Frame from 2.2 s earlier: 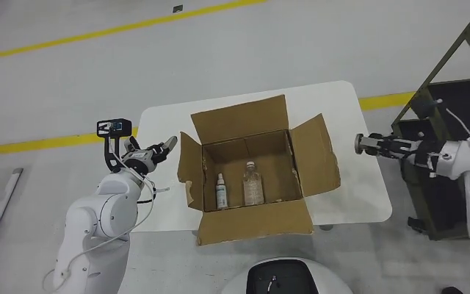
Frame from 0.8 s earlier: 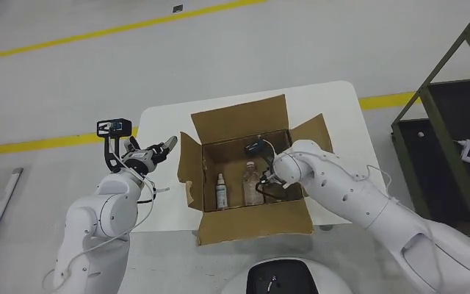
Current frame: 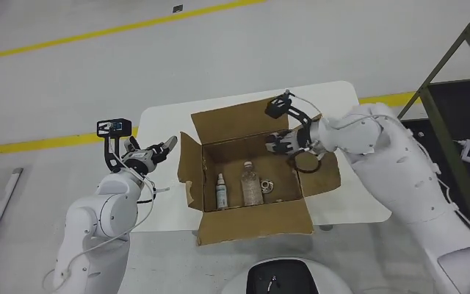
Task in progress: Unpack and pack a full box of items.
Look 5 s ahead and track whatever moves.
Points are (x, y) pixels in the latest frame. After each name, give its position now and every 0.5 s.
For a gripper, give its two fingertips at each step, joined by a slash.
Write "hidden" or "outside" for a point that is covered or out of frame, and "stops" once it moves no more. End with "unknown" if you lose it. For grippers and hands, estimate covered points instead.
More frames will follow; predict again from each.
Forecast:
robot's left gripper: (133, 143)/(178, 139) (133, 143)/(178, 139) (133, 143)/(178, 139) (133, 143)/(178, 139) (124, 135)/(172, 133) (148, 143)/(167, 146) (139, 156)/(153, 156) (121, 159)/(167, 161) (172, 162)/(193, 174) (227, 173)/(228, 173) (231, 177)/(231, 178)
robot's right gripper: (266, 148)/(266, 148) (342, 130)/(342, 129) (345, 132)/(345, 131) (345, 132)/(345, 131) (334, 130)/(349, 116) (348, 134)/(367, 126) (299, 155)/(299, 155) (289, 180)/(289, 180) (295, 142)/(296, 142) (323, 121)/(323, 121) (326, 112)/(327, 112)

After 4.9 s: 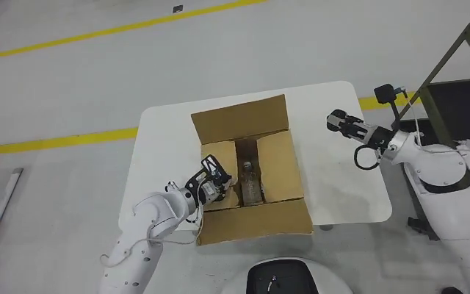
cardboard box: (252, 172) (252, 172) (252, 172) (252, 181) (253, 184) (253, 184) (253, 184) (253, 184) (252, 181) (252, 176) (252, 175)
robot's left gripper: (231, 179)/(231, 179) (212, 158)/(235, 186) (171, 152)/(210, 181) (170, 152)/(209, 181) (170, 152)/(209, 181) (177, 160)/(211, 197) (176, 161)/(208, 200) (169, 192)/(192, 236) (195, 195)/(214, 241) (188, 168)/(215, 209) (190, 155)/(217, 191)
robot's right gripper: (326, 117)/(326, 117) (311, 92)/(311, 92) (280, 102)/(280, 102) (277, 114)/(277, 114) (272, 134)/(272, 134) (271, 138)/(271, 138) (268, 146)/(269, 146) (268, 145)/(268, 145) (266, 148)/(266, 148) (272, 126)/(272, 126) (274, 127)/(274, 127)

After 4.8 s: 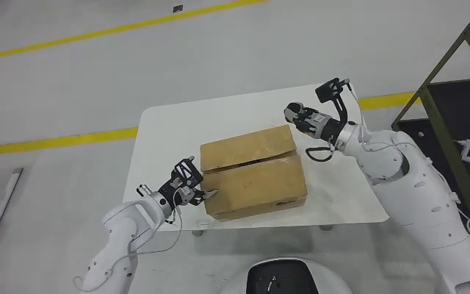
clear tape strip: hidden hidden hidden (193, 181) (193, 181) (193, 180) (193, 180) (194, 173) (196, 165) (202, 158) (220, 154)
robot's left gripper: (189, 156)/(218, 193) (189, 154)/(217, 189) (180, 152)/(209, 185) (171, 163)/(200, 196) (160, 170)/(190, 199) (177, 170)/(205, 196) (171, 158)/(204, 178) (158, 156)/(196, 170) (161, 143)/(200, 160) (166, 118)/(208, 144) (203, 105)/(239, 140)
robot's right gripper: (284, 111)/(284, 111) (261, 141)/(262, 141) (258, 143)/(258, 143) (256, 144)/(256, 143) (255, 148)/(256, 148) (255, 149)/(255, 149) (255, 148)/(256, 148) (255, 150)/(255, 150) (254, 151)/(255, 151) (259, 141)/(260, 141) (300, 120)/(300, 120)

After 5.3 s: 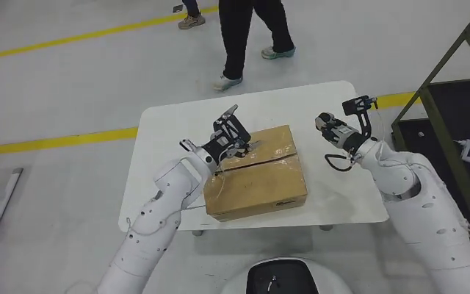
clear tape strip: (235, 155) (246, 157) (247, 158) (247, 158) (248, 158) (244, 155) (241, 153) (238, 150) (242, 156) (247, 162) (250, 165)
robot's left gripper: (231, 104)/(262, 144) (266, 100)/(291, 146) (265, 80)/(297, 130) (219, 77)/(260, 120) (148, 130)/(195, 155) (145, 146)/(190, 169) (145, 146)/(190, 169) (147, 149)/(192, 171) (160, 152)/(188, 165) (190, 162)/(190, 163) (208, 170)/(208, 170)
robot's right gripper: (315, 119)/(316, 119) (328, 117)/(331, 117) (326, 122)/(349, 120) (324, 120)/(334, 127) (317, 121)/(330, 126) (277, 120)/(282, 146) (260, 137)/(260, 137) (232, 137)/(232, 138) (228, 148)/(229, 148) (262, 152)/(262, 152) (274, 151)/(274, 151)

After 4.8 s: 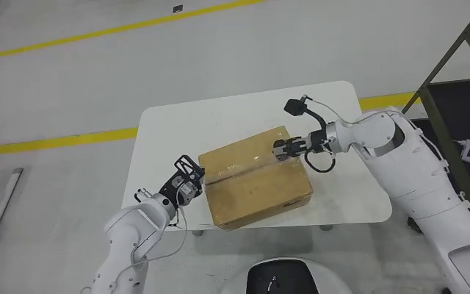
cardboard box: (255, 177) (255, 177) (255, 177) (255, 177) (255, 177) (255, 177) (255, 177) (255, 177) (253, 178) (245, 184) (245, 184)
clear tape strip: (250, 166) (251, 167) (252, 168) (253, 170) (254, 172) (254, 172) (254, 172) (254, 172) (252, 174) (244, 182) (243, 182)
robot's left gripper: (204, 170)/(204, 170) (215, 173)/(216, 173) (224, 175)/(224, 175) (225, 178)/(225, 179) (225, 178)/(225, 178) (209, 156)/(233, 190) (182, 152)/(216, 185) (161, 155)/(201, 182) (162, 155)/(202, 183) (148, 154)/(191, 178) (126, 164)/(173, 181)
robot's right gripper: (272, 153)/(273, 153) (272, 154)/(272, 154) (277, 154)/(277, 154) (275, 155)/(276, 155) (275, 149)/(284, 144) (281, 119)/(281, 119) (281, 120)/(281, 120) (315, 131)/(315, 131) (299, 161)/(299, 161) (292, 172)/(292, 172) (278, 148)/(278, 148)

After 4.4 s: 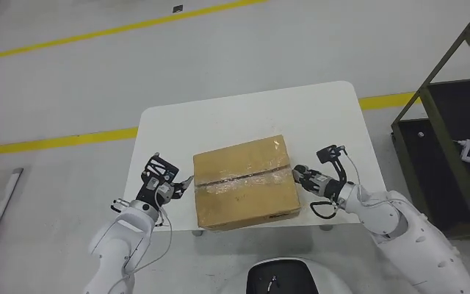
robot's left gripper: (153, 154)/(195, 179) (130, 161)/(177, 180) (122, 168)/(170, 183) (122, 168)/(170, 183) (117, 167)/(165, 181) (116, 167)/(165, 181) (108, 170)/(157, 182) (108, 170)/(157, 182) (108, 170)/(157, 182) (108, 170)/(158, 181) (93, 174)/(146, 181)
robot's right gripper: (291, 172)/(291, 172) (293, 140)/(293, 140) (253, 168)/(253, 168) (241, 172)/(241, 172) (231, 178)/(231, 178) (212, 186)/(212, 186) (210, 180)/(210, 180) (229, 174)/(230, 173) (260, 167)/(260, 167) (291, 156)/(292, 156) (210, 179)/(211, 178)

